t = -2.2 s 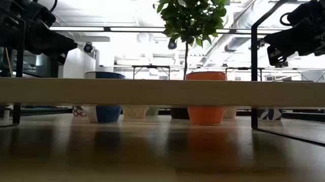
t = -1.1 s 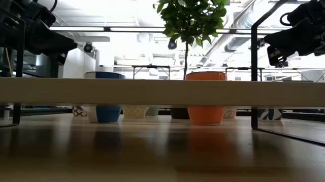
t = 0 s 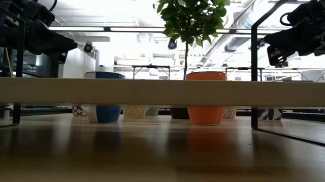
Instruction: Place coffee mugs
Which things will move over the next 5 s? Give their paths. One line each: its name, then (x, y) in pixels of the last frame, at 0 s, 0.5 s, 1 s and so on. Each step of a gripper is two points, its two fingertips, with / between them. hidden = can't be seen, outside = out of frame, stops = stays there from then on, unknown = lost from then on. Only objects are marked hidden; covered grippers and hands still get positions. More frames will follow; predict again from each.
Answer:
left gripper: (77, 45)/(74, 41) (77, 45)/(74, 41) (79, 44)/(76, 38) (82, 39)/(80, 33) (87, 45)/(86, 40) (87, 35)/(86, 30) (87, 36)/(87, 31) (87, 38)/(87, 33) (87, 38)/(87, 33) stops
right gripper: (264, 40)/(267, 36) (263, 41)/(265, 37) (261, 42)/(263, 37) (258, 43)/(261, 39) (255, 30)/(257, 26) (260, 17)/(263, 14) (262, 5)/(265, 4) (254, 21)/(257, 19) (259, 40)/(262, 40) (261, 59)/(264, 59) (260, 77)/(263, 78)

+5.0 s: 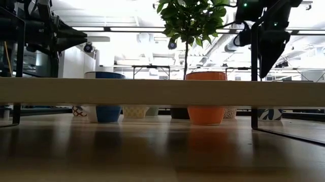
white mug with blue flower: (270, 105) (270, 105) (270, 105) (273, 106) (263, 62) (230, 21) (203, 14) (211, 28) (218, 41) (225, 44) (232, 47)
right gripper: (260, 77)/(263, 78) (265, 96)/(270, 98) (266, 97)/(270, 98) (269, 98)/(270, 99) (261, 53)/(262, 53) (236, 11)/(239, 10) (212, 3)/(214, 4) (214, 11)/(215, 13) (216, 19)/(216, 22) (223, 24)/(223, 27) (229, 29)/(230, 32)

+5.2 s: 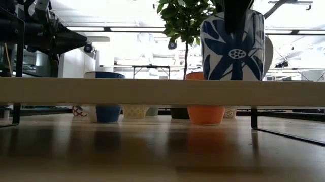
left gripper: (87, 44)/(87, 39) (87, 43)/(87, 38) (87, 44)/(87, 39) (87, 46)/(87, 41) (87, 47)/(87, 41) (87, 47)/(87, 41) (87, 47)/(87, 41) (87, 47)/(87, 41) (87, 47)/(87, 41) (87, 47)/(87, 41) (87, 51)/(87, 46)
right gripper: (232, 31)/(233, 34) outside outside (255, 32)/(259, 33) (249, 75)/(253, 76) (238, 82)/(243, 83) (240, 86)/(245, 87) (241, 89)/(246, 90) (238, 89)/(243, 90) (229, 85)/(234, 86) (225, 84)/(231, 85)

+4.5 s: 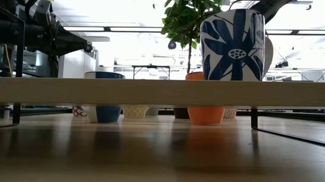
tall mug with pink leaf pattern: (228, 102) (228, 102) (228, 102) (228, 102) (230, 102) (231, 102) hidden (269, 46) (248, 23) hidden hidden
right gripper: (229, 85)/(234, 86) (225, 84)/(231, 85) (223, 86)/(229, 87) (227, 93)/(232, 94) (231, 94)/(234, 95) (240, 88)/(242, 88) (266, 67)/(268, 67) (279, 42)/(281, 42) (259, 19)/(261, 19) (226, 0)/(229, 0) outside

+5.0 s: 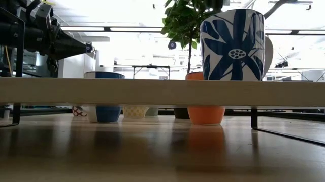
tall mug with pink leaf pattern: hidden (135, 0) (139, 10) (144, 21) (150, 29) (158, 33) (160, 36) (159, 38) (158, 41) stops
right gripper: outside outside outside outside (183, 16)/(189, 18) (191, 18)/(196, 20) (194, 20)/(199, 22) (194, 22)/(199, 24) (192, 24)/(199, 26) outside outside

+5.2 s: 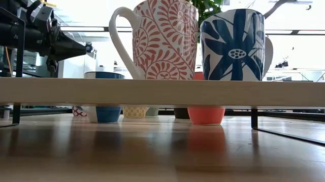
red and white lattice mug: (82, 105) (82, 105) (82, 105) (82, 105) (82, 105) (82, 105) (81, 105) (81, 99) (86, 70) (69, 50) (52, 29)
left gripper: (87, 52)/(87, 48) (87, 45)/(88, 40) (85, 43)/(87, 40) (84, 47)/(88, 44) (89, 71)/(93, 69) (84, 81)/(90, 81) (81, 96)/(86, 97) (84, 95)/(87, 94) (88, 66)/(91, 66) (66, 36)/(66, 37) (44, 6)/(42, 8)
right gripper: outside (232, 17)/(237, 18) (243, 32)/(248, 33) (256, 46)/(261, 48) (274, 59)/(281, 59) (276, 70)/(283, 72) (273, 70)/(280, 71) (270, 69)/(277, 70) (269, 69)/(276, 70) (265, 68)/(272, 70) (261, 68)/(268, 69)

